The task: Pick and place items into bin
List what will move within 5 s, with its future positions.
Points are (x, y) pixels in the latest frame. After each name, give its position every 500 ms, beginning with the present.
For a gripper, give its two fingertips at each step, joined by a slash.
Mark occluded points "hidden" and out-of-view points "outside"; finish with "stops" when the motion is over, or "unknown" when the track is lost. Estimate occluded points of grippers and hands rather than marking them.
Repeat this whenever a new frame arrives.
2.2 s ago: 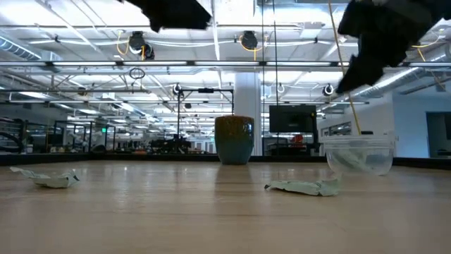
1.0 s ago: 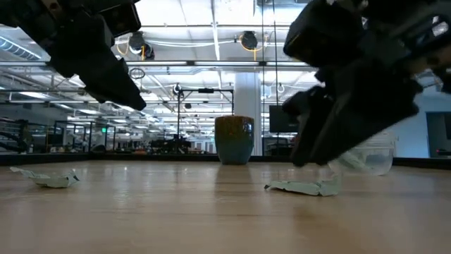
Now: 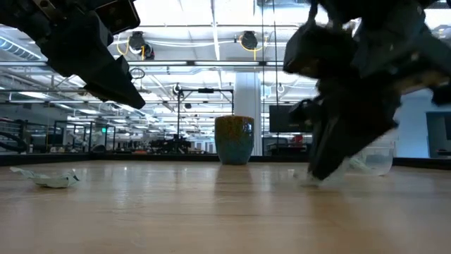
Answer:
curled pale green tape scrap: (48, 179) (48, 179) (48, 179) (48, 179) (48, 179) (46, 179) (51, 174) (163, 123) (223, 73) (247, 66) (253, 78)
robot's left gripper: (142, 104)/(133, 93) (142, 104)/(133, 93) (154, 99)/(149, 87) (162, 97)/(154, 88) (75, 135)/(57, 127) (56, 175)/(40, 173) (48, 190)/(41, 191) (157, 117)/(157, 117) (214, 74)/(214, 74) (236, 65)/(236, 65) (245, 76)/(245, 76)
robot's right gripper: (323, 165)/(322, 165) outside outside outside outside/(383, 1) (333, 36)/(328, 39) (324, 65)/(320, 66) (303, 75)/(301, 74) (281, 63)/(279, 66) (262, 73)/(264, 76) (259, 76)/(262, 79)

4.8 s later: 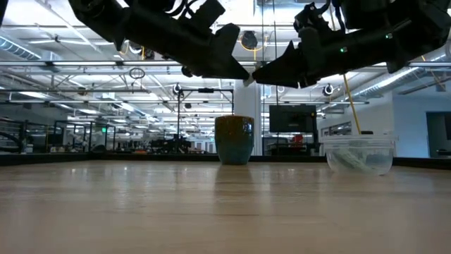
curled pale green tape scrap: (254, 75) (252, 83) (254, 83) (255, 90) (284, 101) (347, 130) (355, 155) (354, 159) stops
robot's left gripper: (246, 75)/(247, 75) (240, 81)/(240, 81) (242, 78)/(242, 78) (241, 78)/(243, 78) (237, 78)/(247, 78) (237, 79)/(246, 79) (238, 79)/(248, 78) (237, 81)/(246, 81) (237, 82)/(246, 82) (234, 89)/(243, 89) (234, 89)/(243, 89)
robot's right gripper: (260, 76)/(262, 79) (260, 75)/(262, 79) (260, 78)/(261, 80) (262, 84)/(262, 84) (279, 94)/(279, 94) (358, 121)/(358, 121) (352, 112)/(348, 113) (406, 5)/(372, 20) outside outside outside

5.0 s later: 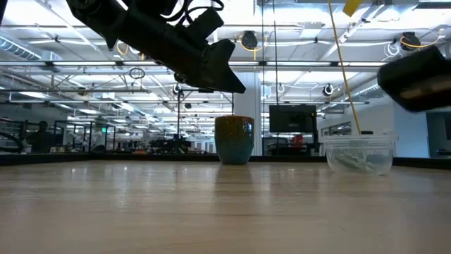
robot's left gripper: (234, 89)/(243, 89) (234, 89)/(243, 89) (234, 89)/(243, 89) (235, 76)/(243, 77) (168, 2)/outside (111, 8)/outside (100, 10)/outside (101, 26)/(92, 14) (109, 61)/(103, 49) (112, 65)/(107, 53) (112, 65)/(107, 54)

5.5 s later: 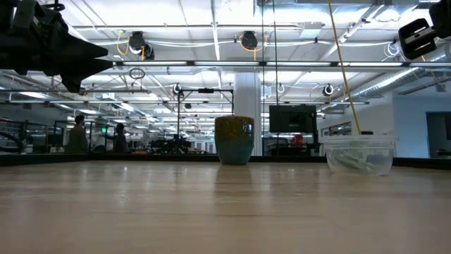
robot's right gripper: outside outside outside outside outside (410, 6)/(392, 21) (368, 32)/(359, 42) stops

